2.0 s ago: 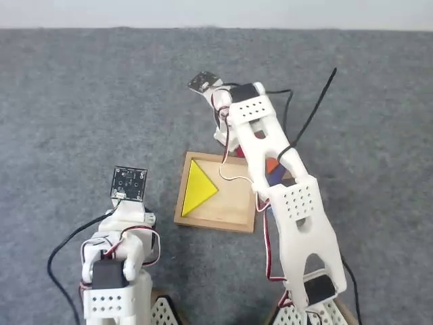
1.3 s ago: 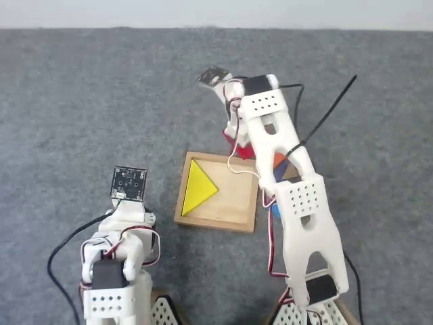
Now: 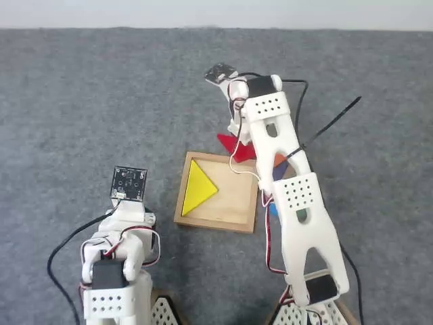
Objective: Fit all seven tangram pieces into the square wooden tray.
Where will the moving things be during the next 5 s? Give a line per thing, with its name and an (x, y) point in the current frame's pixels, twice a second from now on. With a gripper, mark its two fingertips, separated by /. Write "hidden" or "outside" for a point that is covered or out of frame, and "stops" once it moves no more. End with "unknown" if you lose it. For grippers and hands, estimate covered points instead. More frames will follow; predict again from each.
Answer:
large yellow triangle: (198, 188) (198, 188) (195, 190) (195, 190) (195, 190) (195, 190) (195, 190) (195, 190) (195, 190) (194, 190) (193, 198)
large red triangle: (240, 147) (237, 148) (234, 174) (234, 175) (234, 176) (234, 177) (231, 182) (227, 186) (227, 186) (224, 180) (216, 178)
right gripper: (250, 141)/(255, 137) (245, 143)/(250, 139) (239, 158)/(244, 155) (242, 159)/(248, 156) (248, 160)/(254, 157) (254, 161)/(260, 158) (254, 169)/(260, 166) (258, 179)/(263, 175) (247, 204)/(252, 201) (244, 194)/(250, 190) (236, 189)/(242, 186)

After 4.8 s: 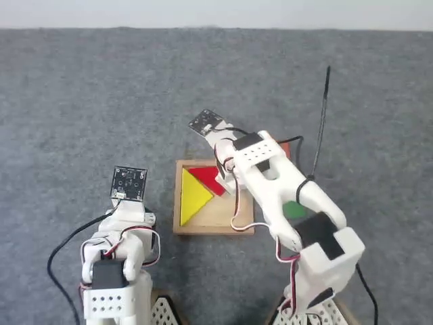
orange parallelogram: (278, 159) (278, 159) hidden hidden (281, 160) (300, 165) (322, 170) (322, 170) (314, 170) (296, 169) (265, 179)
right gripper: (237, 190)/(243, 186) (234, 189)/(239, 186) (269, 169)/(274, 166) (268, 165)/(277, 163) (272, 159)/(285, 157) (293, 160)/(307, 159) (313, 164)/(328, 162) (313, 167)/(327, 161) (305, 169)/(319, 164) (287, 168)/(300, 164) (257, 178)/(269, 175)

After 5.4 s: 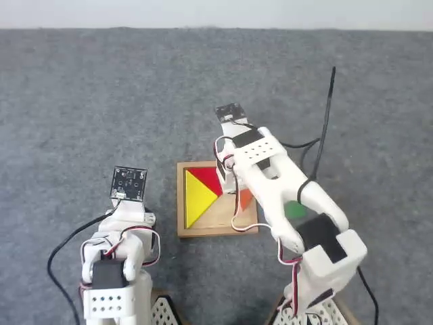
right gripper: (239, 190)/(251, 186) (239, 190)/(251, 186) (239, 186)/(249, 183) (242, 192)/(250, 190) (244, 187)/(253, 184) (255, 183)/(265, 180) (279, 182)/(294, 180) (288, 175)/(303, 173) (289, 170)/(302, 169) (275, 169)/(287, 167) (250, 174)/(262, 172)

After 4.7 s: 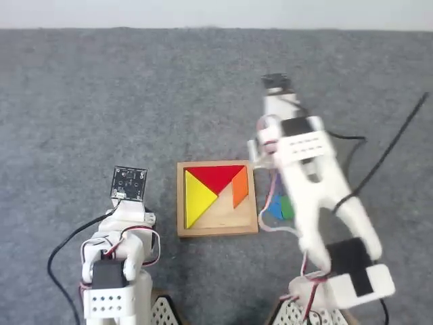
right gripper: (266, 169)/(277, 167) (240, 178)/(251, 176) (214, 188)/(225, 185) (218, 188)/(229, 185) (222, 188)/(233, 185) (212, 190)/(222, 187) (204, 189)/(212, 186) (216, 180)/(223, 177) (226, 183)/(233, 180) (230, 195)/(238, 192) (236, 201)/(244, 198)

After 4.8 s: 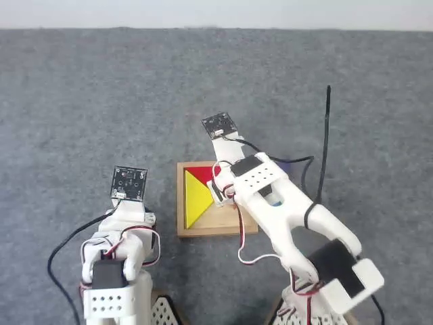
small blue triangle: (275, 207) (275, 207) (275, 207) (275, 207) hidden hidden (275, 207) (270, 209) (269, 210) (266, 211) (265, 212)
right gripper: (231, 202)/(238, 199) (243, 200)/(252, 197) (256, 198)/(265, 194) (272, 204)/(285, 198) (278, 213)/(297, 205) (279, 215)/(298, 207) (282, 212)/(303, 204) (279, 213)/(299, 204) (278, 214)/(298, 204) (276, 215)/(297, 206) (281, 213)/(301, 204)

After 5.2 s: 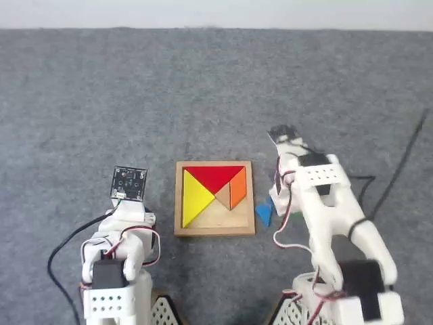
green square: (293, 207) hidden hidden hidden hidden hidden (220, 211) (214, 212) (212, 212) hidden hidden
right gripper: (283, 211)/(304, 202) (245, 208)/(261, 194) (216, 222)/(226, 202) (219, 219)/(228, 200) (229, 210)/(242, 196) (232, 208)/(244, 197) (230, 210)/(238, 203) (226, 214)/(232, 208) (222, 216)/(227, 211) (217, 225)/(222, 219) (214, 231)/(219, 225)

